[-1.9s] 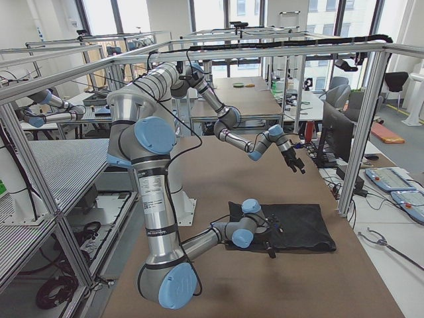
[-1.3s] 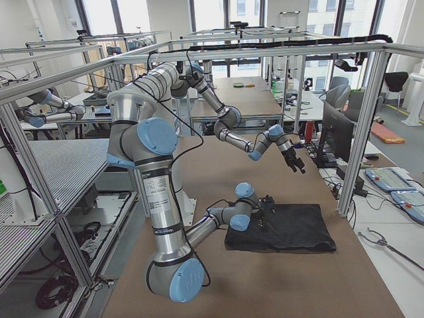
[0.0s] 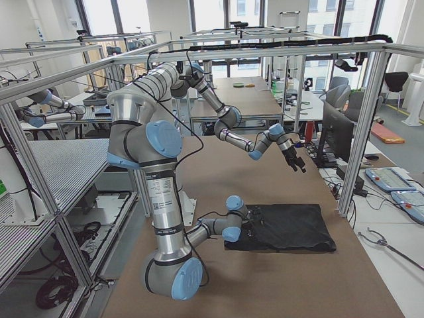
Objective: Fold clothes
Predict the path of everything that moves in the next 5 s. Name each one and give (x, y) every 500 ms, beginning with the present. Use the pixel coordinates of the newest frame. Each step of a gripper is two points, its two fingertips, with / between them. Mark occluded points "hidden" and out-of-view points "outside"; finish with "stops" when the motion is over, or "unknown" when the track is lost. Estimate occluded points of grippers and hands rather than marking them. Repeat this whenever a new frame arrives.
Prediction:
left gripper: (252, 238)/(250, 232) (245, 237)/(244, 230) (245, 239)/(244, 232) (249, 243)/(248, 236) (253, 246)/(252, 240) (254, 249)/(253, 242) (251, 250)/(251, 243) (248, 250)/(247, 244) (241, 250)/(241, 244) (235, 249)/(235, 244) (232, 247)/(232, 243)

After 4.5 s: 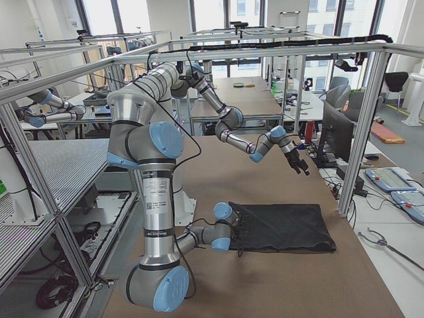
left gripper: (235, 249)/(235, 244) (232, 247)/(232, 243) (229, 246)/(229, 243) (228, 242)/(228, 240) (233, 237)/(233, 235) (234, 234)/(234, 232) stops
right gripper: (299, 174)/(308, 175) (299, 174)/(308, 175) (299, 174)/(308, 175) (299, 174)/(308, 176) (298, 175)/(307, 176) (287, 177)/(297, 177) (264, 181)/(272, 179) (251, 186)/(259, 184) (242, 191)/(248, 190) (235, 195)/(240, 195) (235, 198)/(239, 198)

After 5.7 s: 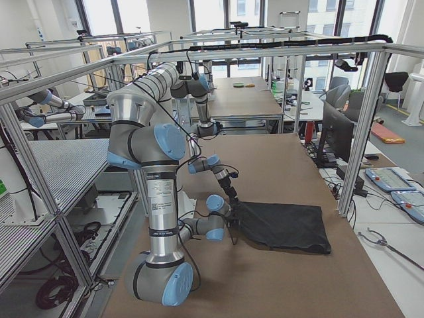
black garment: (280, 227) (280, 227) (278, 225) (274, 224) (267, 223) (261, 222) (260, 221) (264, 222) stops
left gripper: (234, 232)/(234, 230) (234, 232)/(234, 230) (234, 231)/(234, 229) (234, 228)/(234, 226) (235, 226)/(235, 224) (236, 224)/(236, 222) (241, 222)/(241, 220) (251, 220)/(251, 218) (258, 220)/(258, 218) (263, 222)/(263, 220) (265, 222)/(264, 219)
right gripper: (235, 202)/(238, 201) (232, 200)/(234, 200) (230, 196)/(232, 195) (231, 191)/(233, 190) (234, 185)/(236, 185) (238, 180)/(240, 179) (247, 178)/(248, 177) (260, 179)/(262, 178) (267, 181)/(269, 180) (271, 185)/(273, 184) (274, 184)/(277, 184)

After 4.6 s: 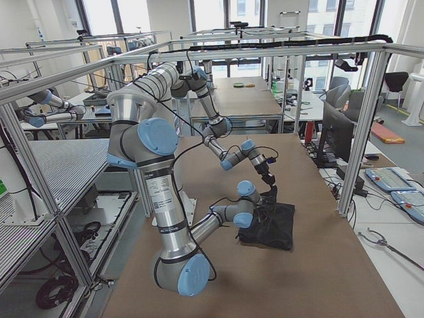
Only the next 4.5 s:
left gripper: (264, 223)/(264, 221) (265, 222)/(264, 219) (266, 222)/(264, 217) (269, 224)/(268, 218) (274, 229)/(273, 222) (279, 233)/(278, 226) (291, 240)/(289, 234) (307, 251)/(305, 245) (321, 278)/(323, 272) (327, 298)/(333, 293)
right gripper: (272, 185)/(274, 185) (274, 184)/(278, 183) (276, 182)/(282, 182) (277, 180)/(285, 180) (279, 177)/(286, 177) (280, 174)/(288, 174) (281, 171)/(289, 171) (283, 168)/(290, 169) (281, 153)/(286, 155) (280, 140)/(283, 144)

